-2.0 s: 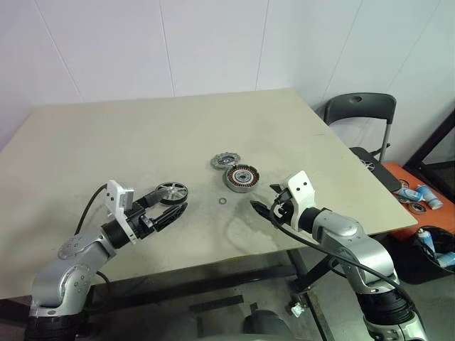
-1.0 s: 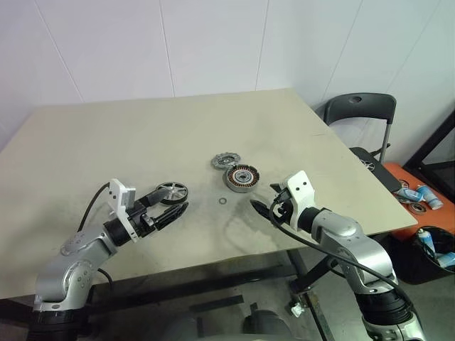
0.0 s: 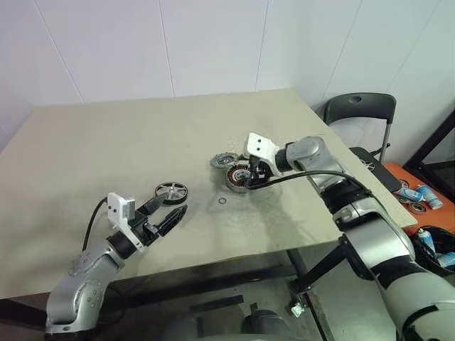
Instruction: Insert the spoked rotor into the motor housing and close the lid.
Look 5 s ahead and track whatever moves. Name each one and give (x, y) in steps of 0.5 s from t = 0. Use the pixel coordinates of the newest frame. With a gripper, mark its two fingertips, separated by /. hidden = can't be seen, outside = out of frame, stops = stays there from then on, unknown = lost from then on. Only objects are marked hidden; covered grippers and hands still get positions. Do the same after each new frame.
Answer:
motor housing with copper windings: (242, 178) (237, 178) (235, 178) (236, 178) (237, 174) (236, 191) (244, 206) (245, 210) (247, 205) (252, 204) (252, 204)
round gray metal lid: (225, 161) (221, 161) (219, 161) (220, 161) (223, 158) (219, 174) (224, 185) (228, 187) (229, 183) (234, 182) (234, 182)
left gripper: (166, 195)/(187, 205) (164, 191)/(187, 201) (165, 193)/(188, 202) (164, 196)/(188, 205) (165, 196)/(189, 206) (165, 196)/(188, 206) (165, 196)/(188, 206) (168, 197)/(191, 208) (173, 200)/(195, 212) (180, 186)/(203, 197) (203, 178)/(221, 191)
right gripper: (245, 183)/(247, 162) (245, 198)/(250, 176) (242, 201)/(247, 179) (238, 191)/(242, 178) (240, 185)/(242, 178) (240, 202)/(244, 194) (247, 218)/(251, 211) (247, 224)/(251, 215) (246, 227)/(249, 209) (249, 223)/(254, 204) (260, 196)/(270, 181)

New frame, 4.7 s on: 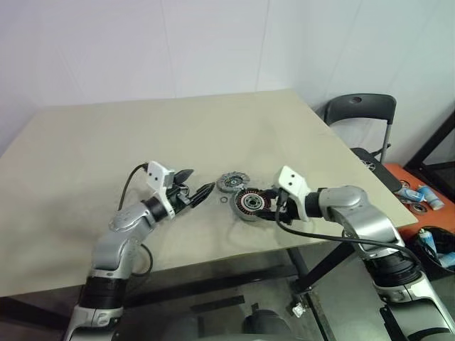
left gripper: (194, 170)/(215, 183) (208, 183)/(225, 197) (215, 188)/(232, 203) (217, 188)/(236, 203) (219, 190)/(236, 204) (223, 193)/(232, 201) (227, 198)/(231, 202) (226, 198)/(231, 201) (225, 198)/(228, 200) (217, 193)/(226, 199) (212, 189)/(223, 196)
right gripper: (252, 213)/(258, 194) (265, 185)/(277, 172) (272, 176)/(287, 165) (273, 178)/(289, 168) (274, 181)/(289, 171) (274, 182)/(290, 172) (272, 183)/(288, 173) (272, 183)/(287, 173) (271, 183)/(287, 173) (269, 185)/(285, 175) (268, 186)/(284, 176)

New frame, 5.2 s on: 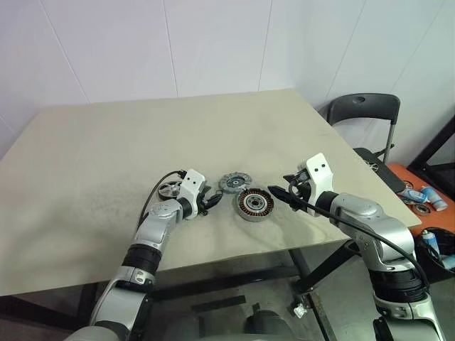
small metal washer: (219, 193) (219, 193) (222, 194) (222, 194) (222, 193) (223, 193) (223, 190) (223, 186) (236, 195) (255, 199) (255, 201)
left gripper: (212, 187)/(223, 195) (213, 187)/(225, 195) (219, 189)/(232, 198) (220, 188)/(232, 198) (221, 189)/(229, 196) (222, 190)/(226, 194) (222, 187)/(225, 191) (221, 182)/(224, 187) (234, 191)/(236, 197) (253, 193)/(256, 200) (254, 197)/(257, 201)
right gripper: (267, 187)/(283, 177) (268, 188)/(284, 178) (266, 195)/(282, 185) (267, 198)/(282, 188) (268, 198)/(283, 188) (269, 199)/(284, 188) (267, 198)/(282, 187) (263, 195)/(279, 185) (272, 174)/(288, 167) (276, 178)/(292, 171) (272, 180)/(289, 174)

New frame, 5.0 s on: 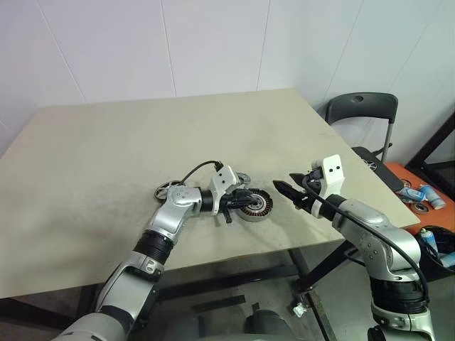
left gripper: (254, 197)/(257, 201) (256, 200)/(258, 204) (256, 201)/(259, 205) (257, 202)/(259, 205) (255, 195)/(261, 206) (242, 182)/(251, 199) (206, 158)/(217, 163) (198, 163)/(210, 167) (198, 171)/(210, 175) (198, 185)/(210, 191) (204, 205)/(212, 218)
right gripper: (272, 180)/(289, 174) (273, 181)/(289, 175) (274, 182)/(290, 176) (273, 184)/(290, 178) (273, 186)/(289, 179) (273, 187)/(289, 180) (255, 187)/(268, 179) (241, 187)/(251, 182) (243, 193)/(251, 188) (244, 200)/(250, 195) (246, 201)/(251, 196)

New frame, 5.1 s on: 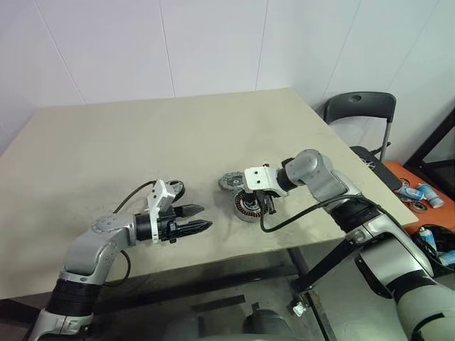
left gripper: (205, 209)/(213, 223) (203, 207)/(212, 222) (209, 209)/(217, 223) (209, 206)/(218, 220) (211, 206)/(220, 220) (211, 206)/(220, 219) (209, 195)/(219, 207) stops
right gripper: (246, 201)/(252, 197) (245, 195)/(250, 192) (250, 201)/(254, 198) (250, 202)/(254, 199) (257, 205)/(260, 201) (236, 193)/(243, 190) (251, 191)/(256, 189) (251, 199)/(255, 196) (245, 201)/(249, 198) (242, 200)/(247, 197) (242, 198)/(247, 195)

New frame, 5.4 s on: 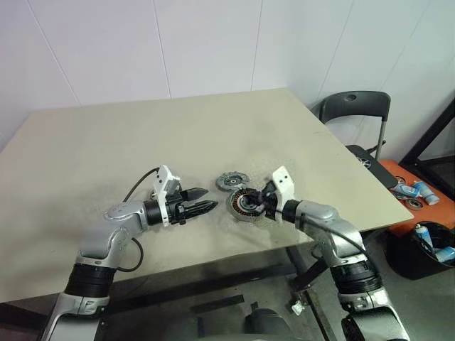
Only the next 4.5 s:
motor housing with copper windings: (247, 205) (247, 205) (247, 205) (248, 205) (250, 204) (250, 201) (239, 204) (228, 208) (223, 204) (219, 201)
round gray metal lid: (232, 181) (232, 181) (232, 181) (233, 181) (235, 180) (242, 176) (232, 179) (218, 185) (212, 182) (208, 179)
small metal washer: (249, 202) (248, 202) (248, 202) (249, 202) (250, 202) (251, 199) (240, 202) (229, 206) (223, 202) (219, 199)
right gripper: (242, 196)/(247, 194) (244, 200)/(249, 197) (251, 207)/(255, 200) (264, 212)/(266, 200) (270, 216)/(270, 201) (265, 213)/(261, 202) (253, 214)/(249, 205) (242, 217)/(238, 209) (236, 214)/(232, 204) (232, 208)/(229, 200)

